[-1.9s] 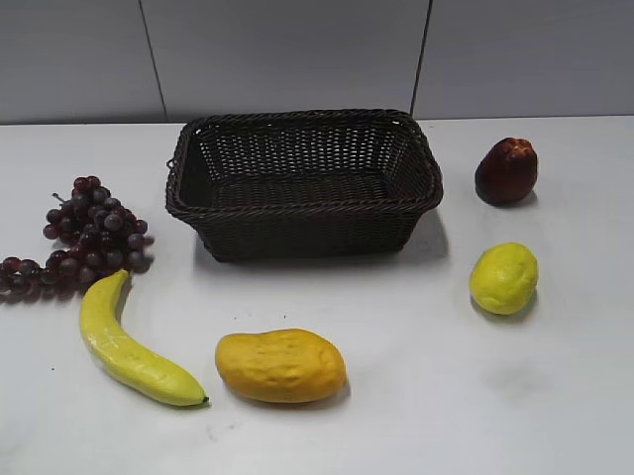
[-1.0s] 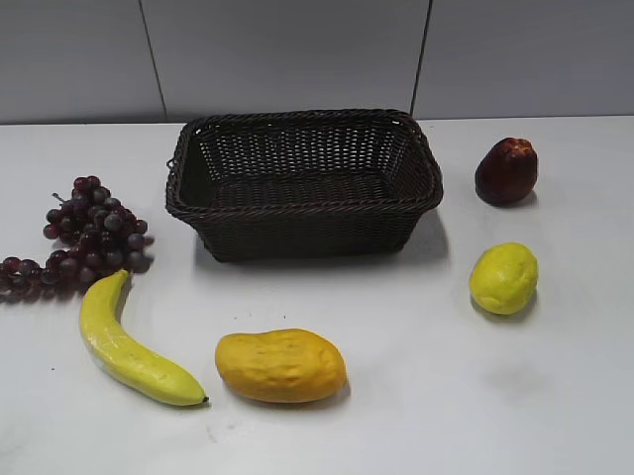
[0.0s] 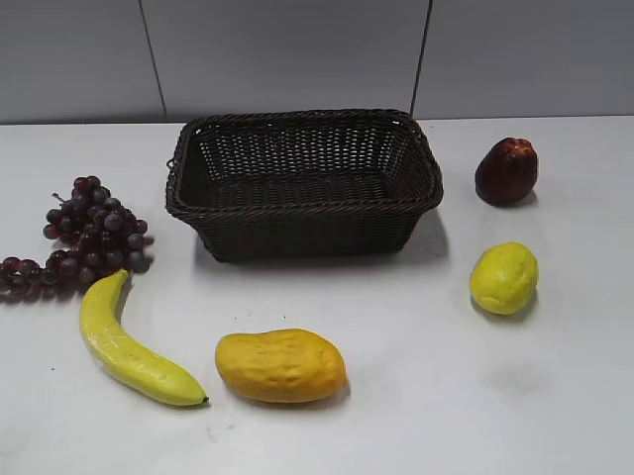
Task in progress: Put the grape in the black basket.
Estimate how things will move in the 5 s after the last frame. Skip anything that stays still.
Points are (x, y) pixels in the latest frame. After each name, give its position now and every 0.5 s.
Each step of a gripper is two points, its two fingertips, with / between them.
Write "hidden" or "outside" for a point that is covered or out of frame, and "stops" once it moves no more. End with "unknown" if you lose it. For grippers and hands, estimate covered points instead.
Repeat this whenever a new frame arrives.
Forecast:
bunch of dark purple grapes: (81, 244) (81, 244) (81, 244) (82, 245) (82, 245) (81, 246) (79, 251) (69, 248) (48, 166) (48, 64) (175, 16)
robot's left gripper: outside outside outside outside (1, 205)/(55, 231) (57, 203)/(105, 228) (84, 234)/(124, 255) (101, 231)/(111, 236) (34, 120)/(42, 126) outside outside

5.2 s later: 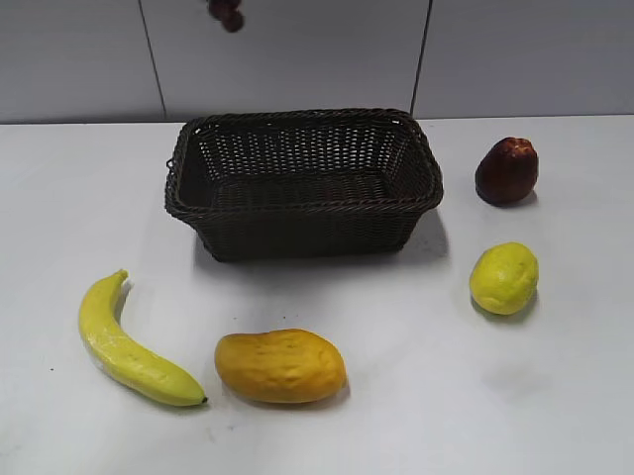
bunch of dark purple grapes: (224, 10) (303, 27) (314, 89) (325, 151) (328, 175) stops
robot's left gripper: outside outside (317, 4)/(324, 9) (301, 114)/(331, 134) (261, 64)/(307, 84) (108, 57)/(159, 66) (4, 15)/(60, 15) outside outside stops

